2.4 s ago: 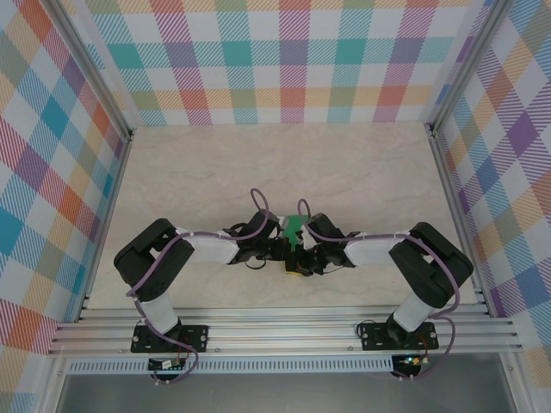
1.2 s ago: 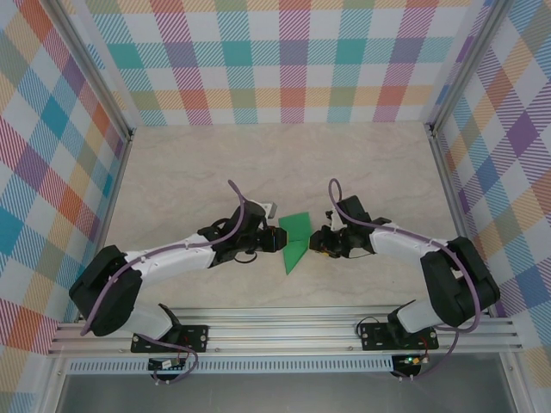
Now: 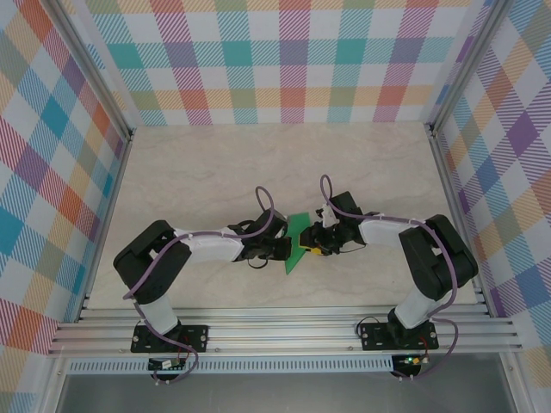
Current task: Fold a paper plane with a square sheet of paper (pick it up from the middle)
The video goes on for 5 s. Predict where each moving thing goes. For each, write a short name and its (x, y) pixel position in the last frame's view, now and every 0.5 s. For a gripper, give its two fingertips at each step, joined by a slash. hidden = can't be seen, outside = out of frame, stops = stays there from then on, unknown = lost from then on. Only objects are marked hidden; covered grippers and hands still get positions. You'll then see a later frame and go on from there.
robot's left gripper: (288, 251)/(288, 251) (287, 252)/(288, 252) (288, 252)/(288, 252) (287, 252)/(288, 252) (287, 252)/(288, 252) (287, 252)/(289, 252) (285, 253)/(298, 256) (287, 255)/(301, 260) (288, 255)/(297, 258) (286, 256)/(295, 259) (288, 257)/(292, 258)

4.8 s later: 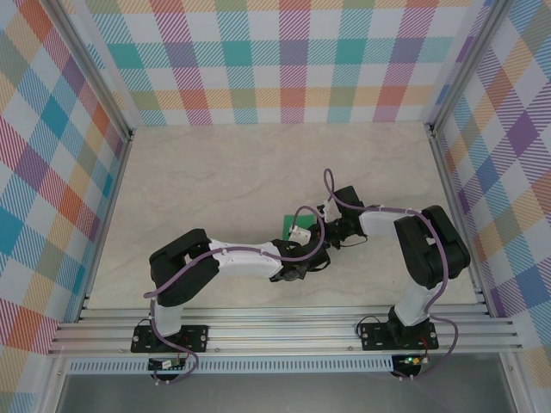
robot's left gripper: (287, 257)/(293, 259) (289, 258)/(290, 258) (283, 257)/(284, 257) (284, 253)/(285, 253) (283, 252)/(284, 252) (281, 254)/(283, 253) (278, 255)/(283, 253) (278, 255)/(280, 255) stops
robot's right gripper: (302, 243)/(303, 243) (302, 242)/(304, 243) (304, 233)/(311, 236) (296, 240)/(299, 242) (285, 235)/(288, 236) (281, 235)/(284, 236) (282, 237)/(285, 239) (282, 237)/(284, 238) (283, 238)/(285, 239) (281, 237)/(284, 239) (277, 240)/(280, 241)

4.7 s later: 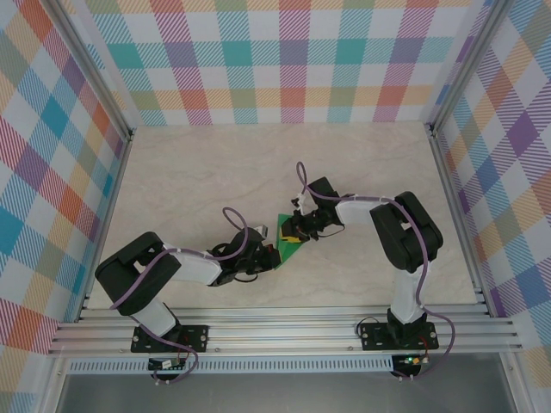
robot's left gripper: (279, 257)/(279, 257) (278, 258)/(280, 257) (278, 260)/(278, 260) (275, 260)/(275, 260) (274, 261)/(274, 261) (272, 262)/(274, 261) (260, 261)/(267, 259) (278, 257)/(281, 256) (275, 261)/(277, 261) (269, 264)/(271, 264) (265, 263)/(267, 263)

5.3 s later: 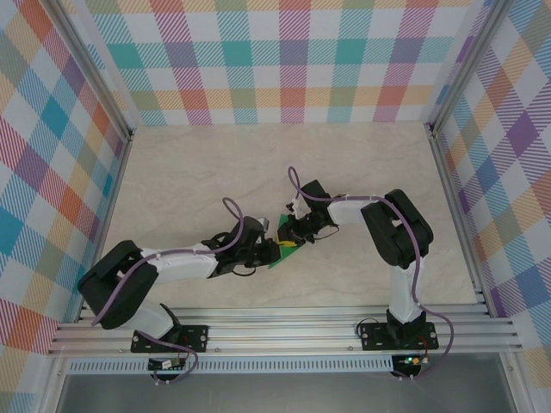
robot's right gripper: (278, 242)/(280, 243) (278, 241)/(280, 242) (285, 223)/(288, 224) (278, 242)/(281, 243) (280, 241)/(283, 242) (284, 232)/(287, 233) (291, 220)/(295, 222) (295, 214)/(298, 216) (302, 202)/(306, 205) (285, 223)/(288, 224) (284, 232)/(286, 233)

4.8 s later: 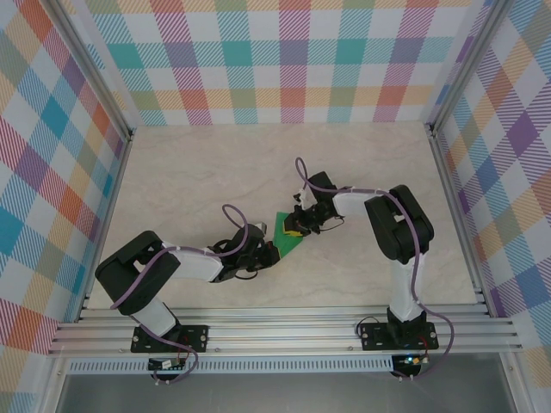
robot's left gripper: (277, 256)/(277, 256) (270, 262)/(270, 262) (261, 270)/(261, 270) (271, 258)/(272, 258) (273, 263)/(273, 263) (259, 272)/(260, 272) (281, 242)/(281, 242) (279, 246)/(280, 246) (280, 247)/(280, 247) (276, 243)/(279, 243) (271, 244)/(274, 244)
robot's right gripper: (283, 232)/(286, 233) (283, 232)/(285, 233) (283, 232)/(285, 233) (283, 232)/(285, 233) (283, 233)/(285, 233) (283, 232)/(285, 233) (282, 232)/(285, 233) (283, 230)/(286, 231) (297, 211)/(300, 212) (301, 222)/(309, 226) (293, 236)/(303, 241)

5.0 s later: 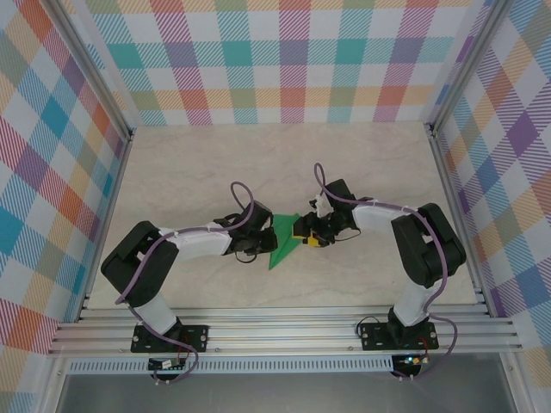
green folded paper: (284, 237) (284, 237) (285, 236) (286, 236) (286, 235) (284, 234) (302, 222) (313, 231) (302, 244) (292, 249) (292, 248)
robot's left gripper: (271, 244)/(274, 244) (271, 246)/(273, 246) (272, 247)/(274, 246) (275, 247)/(277, 247) (277, 247)/(278, 247) (277, 248)/(279, 247) (271, 244)/(276, 242) (240, 241)/(246, 238) (215, 246)/(224, 239) (224, 250)/(235, 243) (255, 252)/(267, 248)
robot's right gripper: (293, 236)/(303, 241) (291, 239)/(301, 245) (287, 239)/(296, 244) (286, 237)/(293, 242) (286, 236)/(290, 239) (284, 238)/(286, 239) (298, 231)/(299, 231) (332, 234)/(334, 233) (288, 257)/(298, 252) (284, 244)/(297, 241) (295, 255)/(299, 255)

